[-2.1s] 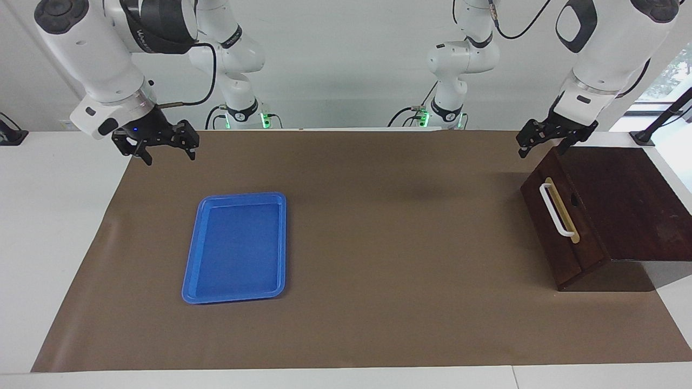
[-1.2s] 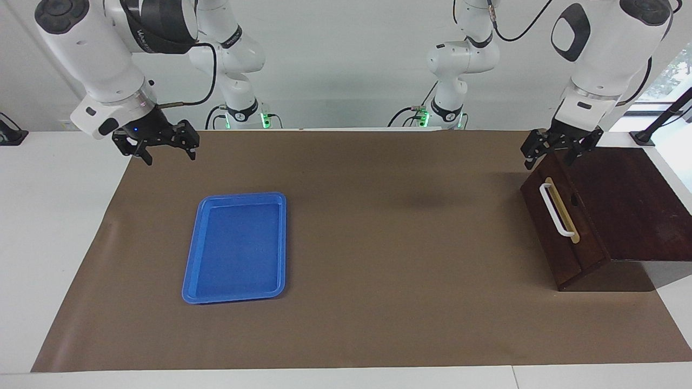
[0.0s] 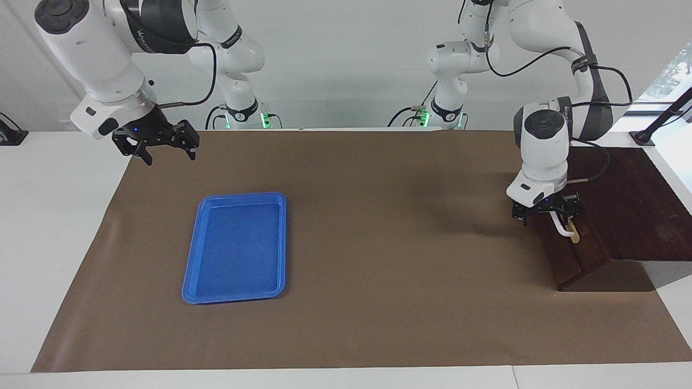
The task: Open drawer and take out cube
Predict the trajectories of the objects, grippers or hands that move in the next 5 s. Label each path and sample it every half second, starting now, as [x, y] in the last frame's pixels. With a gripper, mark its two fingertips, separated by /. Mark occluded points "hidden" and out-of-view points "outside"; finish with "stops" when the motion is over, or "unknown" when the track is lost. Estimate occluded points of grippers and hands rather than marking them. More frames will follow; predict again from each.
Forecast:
wooden drawer with white handle: [601, 214] [600, 214] [567, 214] [549, 214] stops
yellow cube: hidden hidden [544, 200] [544, 200] [544, 200] [544, 200] [544, 200] [544, 200] [544, 200] [549, 198] [477, 190]
robot's left gripper: [529, 223]/[566, 221] [524, 221]/[560, 220] [480, 227]/[514, 224] [471, 226]/[504, 223] [492, 216]/[525, 207] [547, 214]/[558, 190] [559, 208]/[554, 181] [565, 209]/[554, 184] [558, 212]/[548, 190] [565, 201]/[559, 185] [476, 197]/[471, 181]
robot's right gripper: [152, 161]/[191, 157] [153, 162]/[193, 157] [153, 162]/[193, 157] [152, 162]/[192, 157] [149, 162]/[189, 158] [154, 163]/[193, 158] [184, 162]/[217, 163] [233, 163]/[259, 171] [284, 168]/[302, 185] [321, 171]/[332, 192] [343, 173]/[353, 196]

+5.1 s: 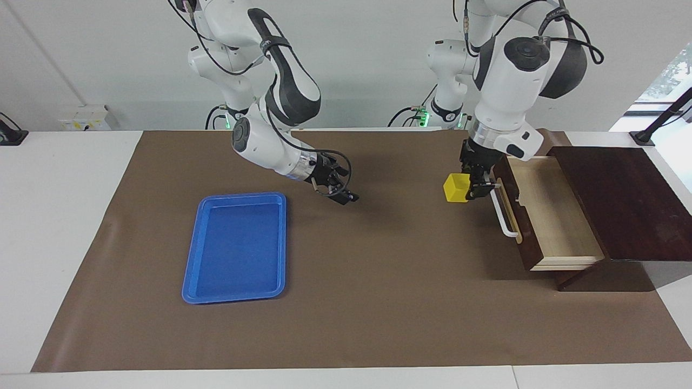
wooden drawer with white handle: [549, 214] [549, 214] [549, 214] [549, 214] [549, 214] [549, 214] [549, 214] [549, 214] [587, 214] [601, 214] [601, 214]
yellow cube: [457, 188] [405, 190] [390, 189] [379, 186] [380, 186] [383, 187] [380, 190] [297, 224] [251, 234] stops
robot's left gripper: [460, 198]/[454, 182] [406, 199]/[400, 185] [396, 196]/[390, 181] [390, 193]/[384, 179] [393, 195]/[387, 181] [394, 195]/[388, 181] [421, 206]/[409, 181] [495, 228]/[484, 201] [559, 229]/[549, 203] [565, 228]/[557, 202] [527, 220]/[531, 194]
robot's right gripper: [349, 175]/[358, 199] [370, 177]/[377, 202] [372, 183]/[378, 208] [376, 181]/[383, 206] [379, 184]/[384, 202] [380, 185]/[384, 200] [371, 193]/[374, 209] [278, 231]/[276, 248] [248, 231]/[245, 246] [249, 230]/[247, 245] [248, 224]/[245, 246]

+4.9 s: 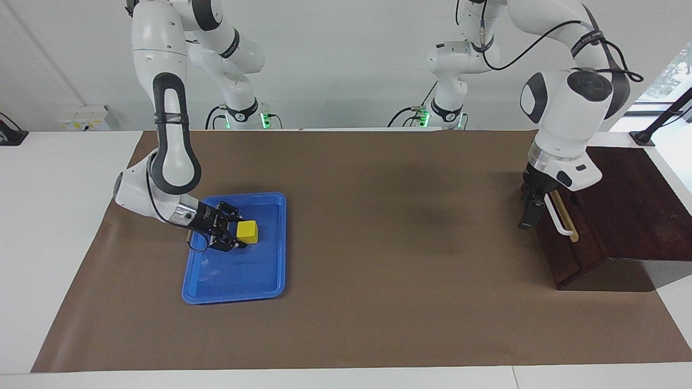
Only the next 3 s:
robot's left gripper: [525, 226]/[527, 200] [522, 181]/[548, 166] [512, 158]/[545, 152] [510, 145]/[545, 142] [511, 138]/[546, 136] stops
robot's right gripper: [248, 226]/[247, 244] [245, 219]/[243, 244] [234, 196]/[242, 218] [210, 185]/[240, 192] [168, 154]/[206, 153] [151, 147]/[191, 145] [149, 148]/[188, 146]

